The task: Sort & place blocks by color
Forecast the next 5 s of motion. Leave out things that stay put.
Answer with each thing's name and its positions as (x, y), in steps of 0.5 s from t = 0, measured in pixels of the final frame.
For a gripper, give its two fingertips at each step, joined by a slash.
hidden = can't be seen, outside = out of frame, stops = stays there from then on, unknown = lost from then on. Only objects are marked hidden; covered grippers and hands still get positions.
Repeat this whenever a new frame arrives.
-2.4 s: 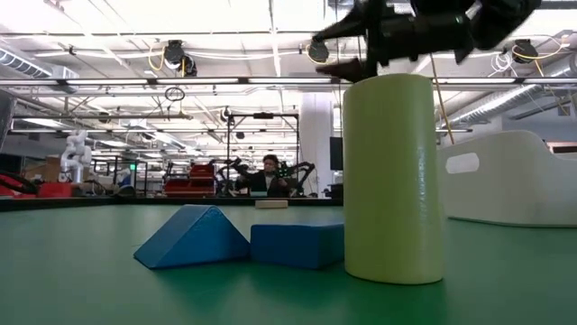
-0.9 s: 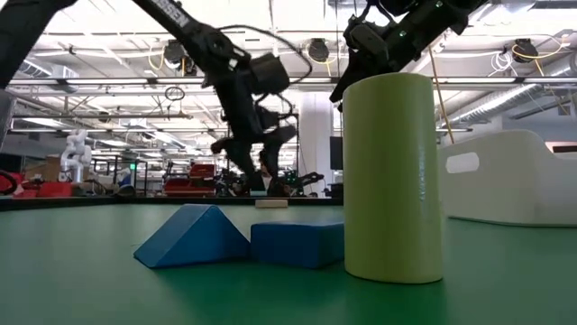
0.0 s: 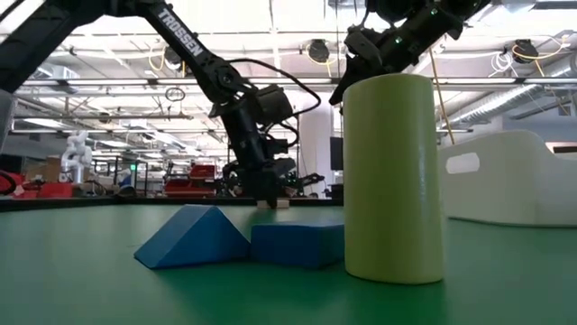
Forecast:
natural wooden block: (271, 204) (280, 169) (308, 114) (326, 87) (322, 89) (325, 86) (327, 85) hidden (554, 65) hidden hidden
robot's left gripper: (265, 204)/(273, 206) (278, 172)/(286, 172) (305, 117)/(312, 115) (329, 80)/(339, 75) (314, 94)/(324, 92) (318, 90)/(327, 87) (318, 89)/(327, 86) (310, 68)/(333, 53) (275, 90)/(286, 60) (219, 35)/outside (180, 82)/outside
robot's right gripper: (333, 102)/(342, 111) (330, 99)/(346, 115) (328, 96)/(345, 116) (315, 65)/(328, 93) (321, 74)/(332, 96) (326, 83)/(332, 94) (327, 85)/(330, 91) (364, 98)/(366, 102) (538, 50)/(539, 57) (562, 77)/(560, 85) (519, 75)/(518, 97)

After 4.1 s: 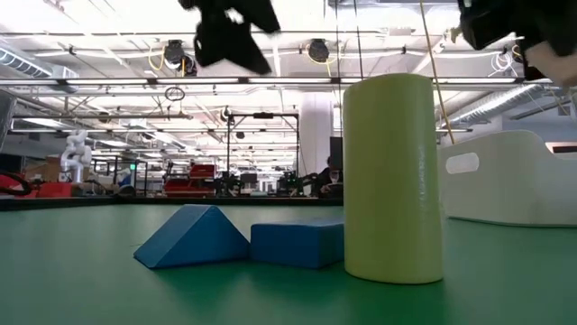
blue triangular block: (193, 238) (193, 238) (193, 238) (195, 238) (201, 238) (230, 195) (296, 88) (349, 3) (352, 6) (358, 12) (393, 11)
robot's left gripper: (268, 77)/(276, 40) (209, 42)/outside (193, 90)/(157, 16) (216, 227)/(206, 231) (190, 256)/(181, 277) (217, 216)/(223, 218) (333, 29)/(347, 16) (355, 3)/outside (357, 7)/outside (352, 20)/(364, 15) (339, 22)/outside
robot's right gripper: (569, 48)/(570, 55) (553, 82)/(550, 92) (507, 72)/(506, 96) (496, 63)/(494, 90) (491, 86)/(488, 111) (471, 79)/(477, 112) outside/(407, 39) outside/(371, 13) outside/(339, 31) (332, 15)/(334, 26) (356, 24)/(358, 35)

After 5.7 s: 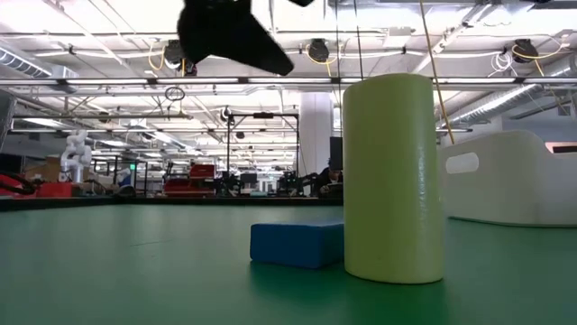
blue rectangular block: (301, 244) (301, 244) (301, 244) (301, 244) (306, 245) (328, 208) (341, 92) hidden (354, 1) (369, 2) (393, 0)
robot's left gripper: (292, 71)/(312, 4) (242, 118)/(247, 40) (263, 189)/(299, 145) (288, 207)/(330, 192) (291, 248)/(330, 275) (311, 232)/(329, 239) (337, 79)/(354, 69) outside (359, 0)/outside (354, 5)/outside outside
robot's right gripper: outside outside outside outside outside outside outside/(570, 22) outside/(404, 3) outside/(369, 7) (359, 2)/(360, 9) outside

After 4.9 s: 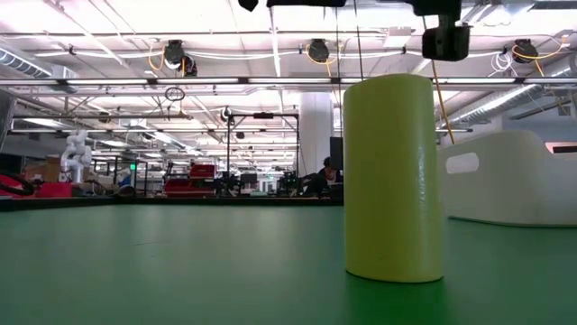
light green cylinder block: (393, 179) (393, 179) (393, 179) (393, 179) (391, 179) (384, 181) (392, 145) (396, 22) hidden hidden hidden
robot's left gripper: outside (337, 15)/outside (312, 50)/outside (312, 63)/outside (357, 97)/outside (364, 159)/(423, 123) (421, 118)/(458, 84) (398, 2)/outside outside outside outside

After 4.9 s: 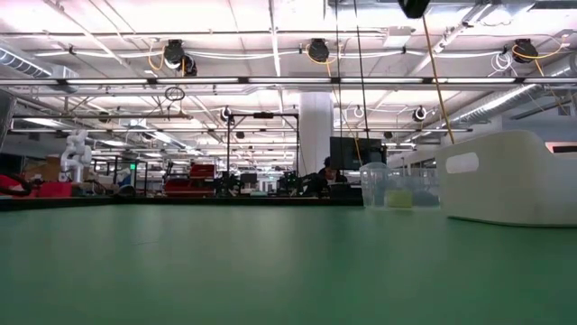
light green cylinder block: hidden hidden hidden (367, 12) (386, 66) (407, 128) (418, 163) (429, 199) stops
robot's left gripper: outside outside outside outside outside outside outside outside (138, 33)/(136, 0) (160, 67)/(151, 33) (157, 97)/(146, 66)
robot's right gripper: outside outside outside outside/(354, 2) (381, 104)/(387, 111) (398, 126)/(406, 131) (394, 134)/(418, 148) (384, 95)/(403, 116) (376, 48)/(388, 75) (376, 43)/(382, 75) (406, 32)/(400, 68)

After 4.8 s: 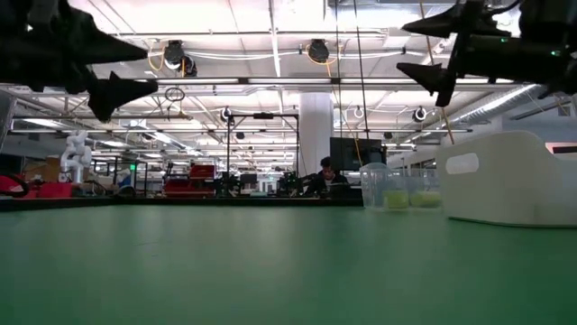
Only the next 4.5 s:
robot's left gripper: (159, 85)/(147, 52) (157, 96)/(146, 68) stops
robot's right gripper: (401, 25)/(396, 62) (409, 49)/(404, 84) (408, 56)/(405, 90) (408, 56)/(405, 89) (416, 39)/(410, 73) outside/(433, 32) outside/(445, 18) stops

